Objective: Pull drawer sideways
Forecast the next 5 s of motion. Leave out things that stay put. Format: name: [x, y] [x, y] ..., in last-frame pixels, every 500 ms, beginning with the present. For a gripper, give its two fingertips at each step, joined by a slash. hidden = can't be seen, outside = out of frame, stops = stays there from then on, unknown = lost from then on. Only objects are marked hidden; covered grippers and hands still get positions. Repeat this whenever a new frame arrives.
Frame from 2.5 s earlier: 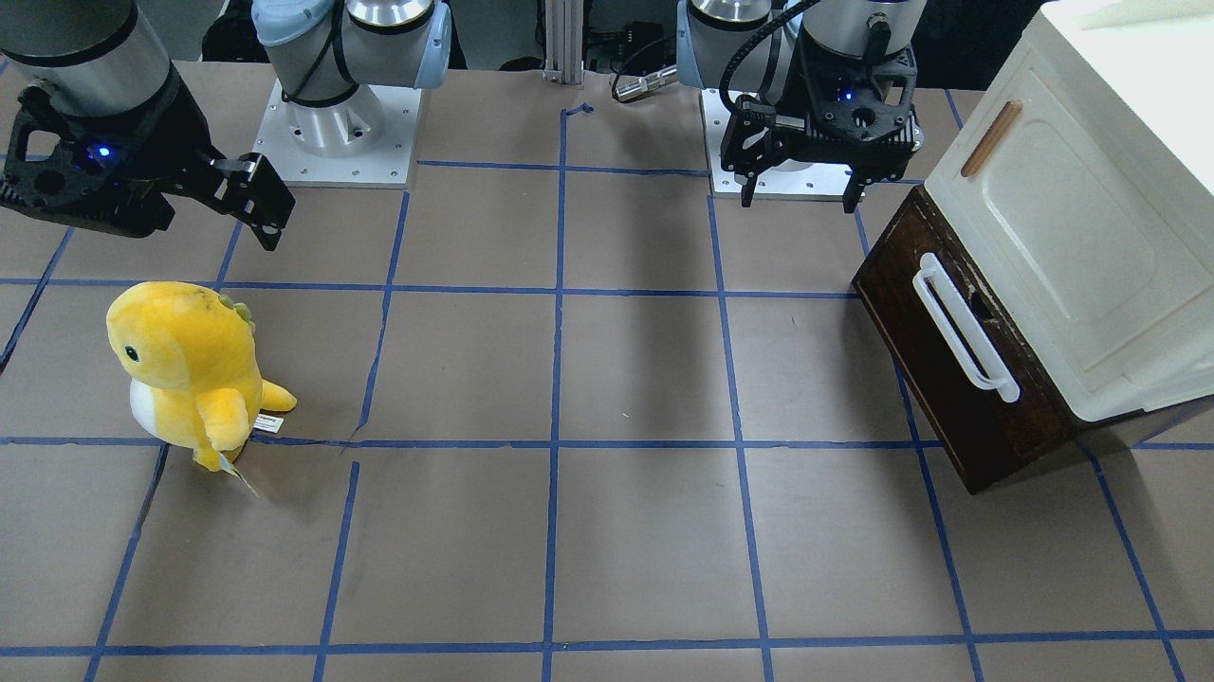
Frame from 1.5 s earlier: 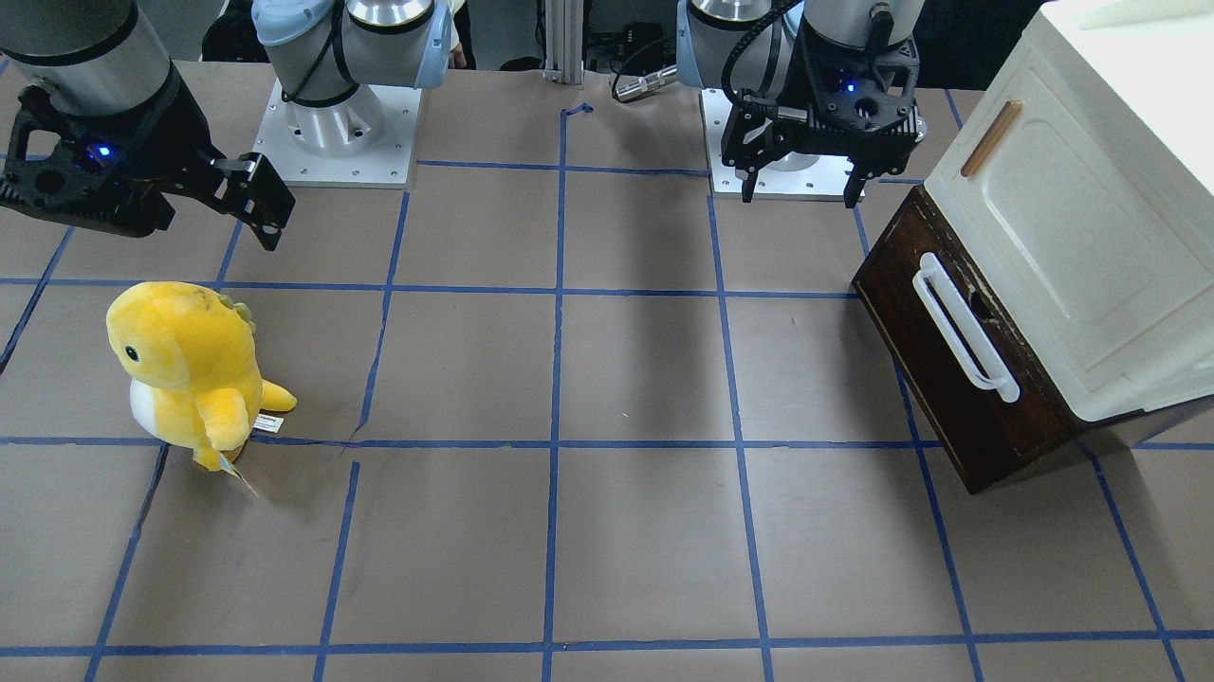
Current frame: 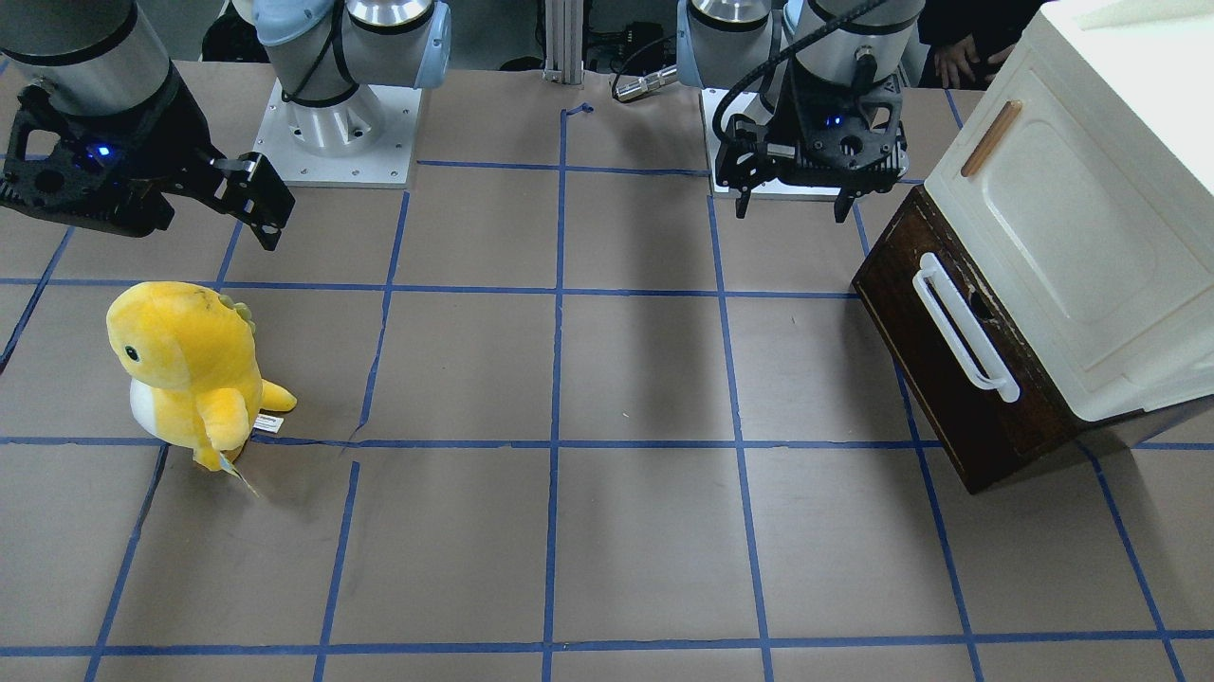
dark brown drawer with white handle: [1045, 316] [1045, 316] [1045, 316] [1045, 316] [1045, 316] [1045, 316] [1045, 316] [1040, 318] [1029, 321] [1017, 323] [1003, 326]
robot's left gripper: [832, 218]/[743, 215] [822, 266]/[744, 268] [865, 273]/[792, 285] [926, 276]/[859, 293] [944, 297]/[883, 308] [973, 301]/[911, 311] [969, 306]/[922, 314] [955, 309]/[937, 313] [940, 311]/[923, 315] [922, 315]/[905, 318] [907, 316]/[891, 320]

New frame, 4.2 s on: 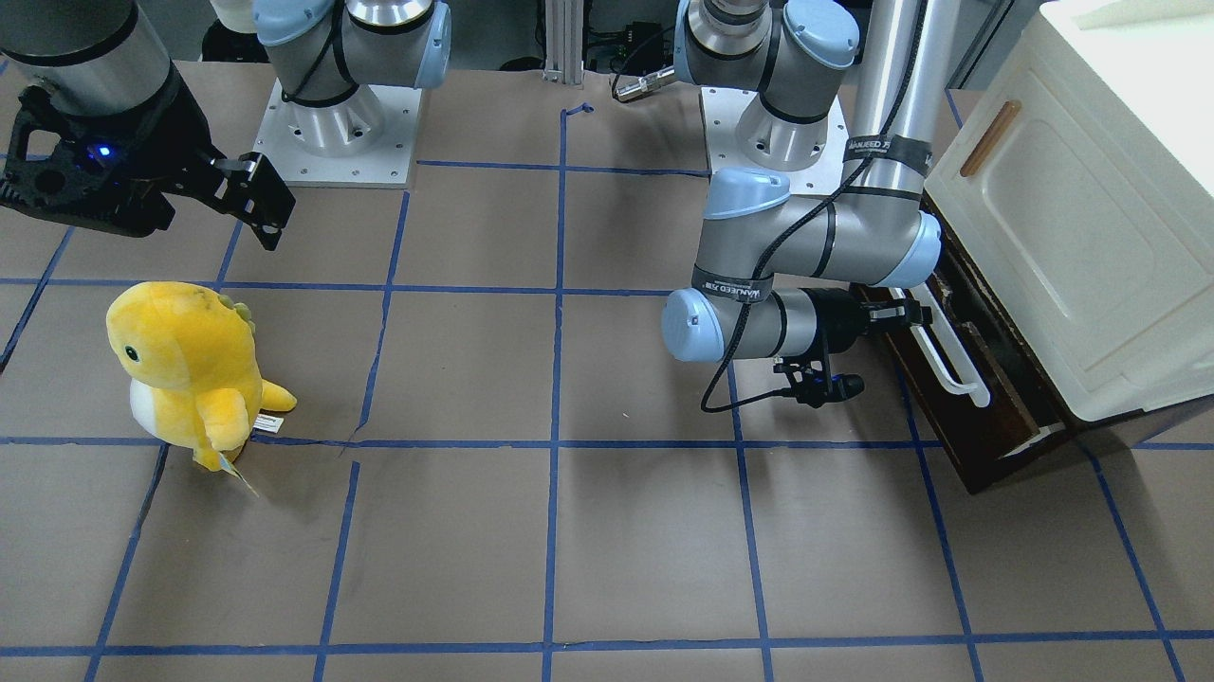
dark brown drawer with white handle: [1024, 322] [1010, 324] [998, 327] [988, 329] [978, 332] [970, 334] [965, 334] stops
robot's left gripper: [930, 313]/[914, 317] [916, 315]/[899, 319] [901, 317]/[885, 320] [891, 319]/[875, 322] [878, 322]/[863, 325] [864, 323]/[850, 326] [863, 320]/[843, 324] [862, 300]/[803, 318] [804, 237]/[724, 253] [800, 180]/[711, 186] [831, 214]/[741, 213]

